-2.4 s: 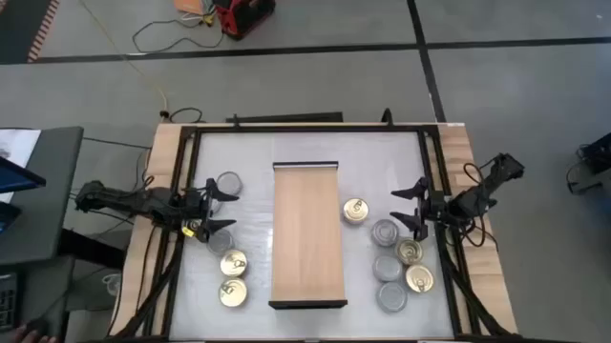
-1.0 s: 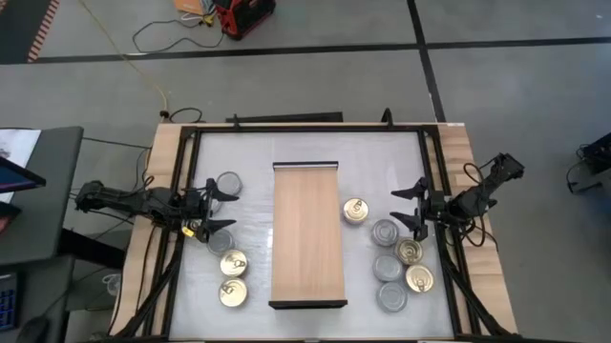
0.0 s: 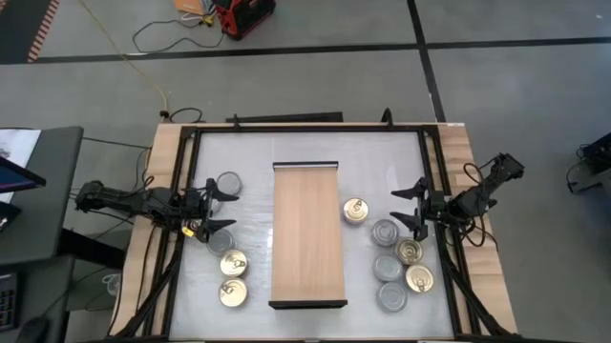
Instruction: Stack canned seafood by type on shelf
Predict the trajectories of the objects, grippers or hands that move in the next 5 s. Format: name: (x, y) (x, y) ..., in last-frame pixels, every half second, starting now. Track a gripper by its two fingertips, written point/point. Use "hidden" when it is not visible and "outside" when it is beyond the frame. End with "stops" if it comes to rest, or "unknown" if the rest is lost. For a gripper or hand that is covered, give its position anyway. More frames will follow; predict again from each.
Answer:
robot's left gripper: (240, 202)/(238, 223) (239, 201)/(237, 221) (241, 205)/(237, 223) (236, 195)/(234, 214) (235, 194)/(232, 215) (234, 192)/(233, 211) (232, 179)/(236, 197) (242, 175)/(249, 194) (245, 176)/(252, 195) (245, 180)/(251, 198) (245, 183)/(251, 201)
robot's right gripper: (390, 213)/(391, 193) (391, 212)/(393, 191) (392, 210)/(392, 192) (392, 204)/(393, 189) (393, 205)/(393, 189) (392, 199)/(396, 183) (396, 206)/(407, 192) (374, 202)/(383, 189) (362, 210)/(370, 198) (363, 207)/(366, 202) (374, 199)/(374, 198)

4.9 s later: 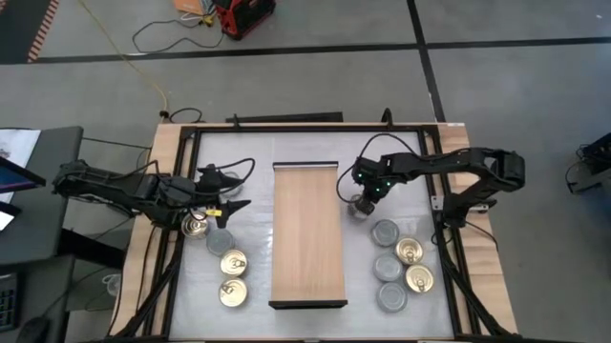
gold-lidded can: (359, 208) (365, 205) (364, 205) (362, 203) (360, 200) (366, 196) (361, 196) (336, 205) (331, 205) (327, 206) (324, 209)
robot's left gripper: (245, 183)/(251, 201) (245, 184)/(250, 202) (245, 180)/(251, 198) (245, 180)/(251, 198) (245, 188)/(250, 206) (245, 187)/(250, 206) (251, 183)/(255, 201) (259, 182)/(264, 201) (261, 186)/(264, 206) stops
robot's right gripper: (370, 200)/(370, 200) (381, 187)/(383, 186) (382, 204)/(385, 193) (361, 209)/(371, 189) (362, 210)/(369, 195) (371, 204)/(375, 193) (371, 201)/(372, 190) (345, 207)/(344, 198) (336, 213)/(333, 203) (334, 218)/(329, 203) (325, 227)/(319, 211)

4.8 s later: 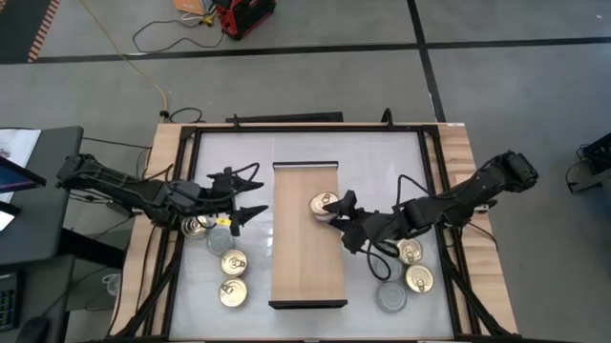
gold-lidded can: (325, 207) (324, 212) (324, 212) (310, 198) stops
silver can: (385, 233) (385, 233) (385, 233) (385, 233) (385, 233) (385, 233) (385, 233) (384, 233) (383, 226) (385, 214) (385, 213)
robot's left gripper: (264, 186)/(268, 206) (265, 189)/(268, 210) (264, 192)/(267, 214) (263, 189)/(267, 211) (263, 193)/(265, 216) (263, 186)/(267, 209) (262, 199)/(263, 222) (258, 193)/(261, 216) (257, 195)/(259, 218) (257, 196)/(259, 219) (255, 189)/(260, 212)
robot's right gripper: (329, 221)/(324, 206) (321, 228)/(316, 208) (341, 219)/(339, 198) (322, 207)/(322, 187) (356, 207)/(361, 186) (382, 219)/(384, 203) (382, 226)/(383, 214) (385, 224)/(385, 218) (385, 212)/(385, 211) (388, 200)/(389, 197) (388, 201)/(390, 192)

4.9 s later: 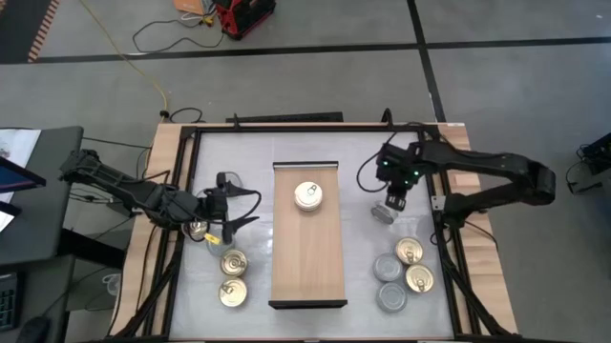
silver can: (385, 213) (384, 212) (384, 211) (386, 210) (364, 215) (339, 244) (324, 255) (324, 263) (318, 256) stops
robot's right gripper: (389, 196)/(391, 191) (386, 216)/(393, 198) (387, 219)/(394, 203) (388, 214)/(390, 206) (368, 213)/(368, 203) (341, 247)/(339, 241) (326, 258)/(322, 252) (331, 274)/(324, 264) (327, 273)/(318, 259) (366, 248)/(364, 226) (391, 258)/(392, 243)

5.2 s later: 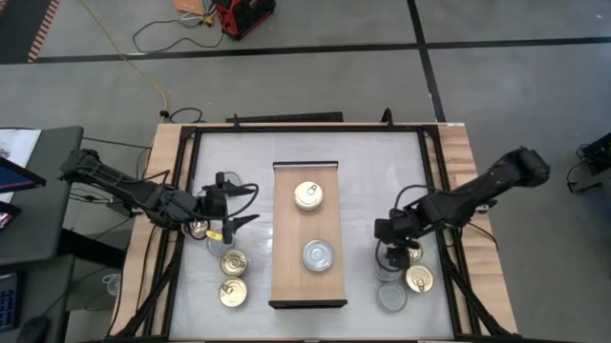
silver can: (387, 268) (385, 261) (380, 250) (363, 243) (360, 241) (365, 244) (371, 245) (360, 246) (327, 254) (324, 254) (321, 256)
robot's right gripper: (386, 257)/(387, 242) (386, 259)/(385, 252) (387, 237)/(387, 237) (385, 218)/(387, 210) (367, 246)/(372, 224) (362, 251)/(369, 233) (375, 250)/(376, 240) (368, 248)/(367, 239) (335, 257)/(332, 251) (330, 259)/(326, 252) (327, 268)/(320, 257)

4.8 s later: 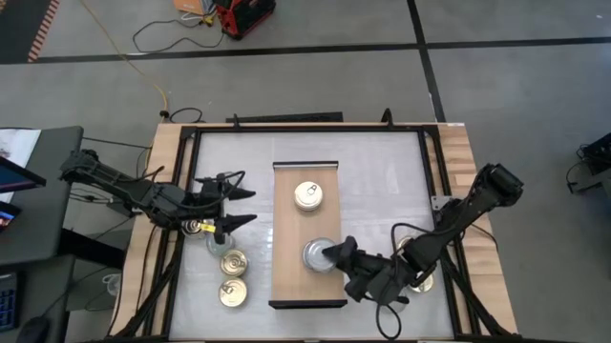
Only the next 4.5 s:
silver can: (391, 297) (391, 297) (391, 297) (391, 297) (391, 297) (391, 297) (391, 297) (388, 291) (383, 283) (379, 274)
robot's right gripper: (329, 261)/(323, 251) (324, 268)/(316, 256) (326, 275)/(317, 261) (326, 277)/(318, 263) (349, 269)/(345, 248) (385, 284)/(384, 265) (393, 297)/(391, 279) (391, 284)/(390, 280) (398, 243)/(397, 240) (385, 255)/(384, 241)

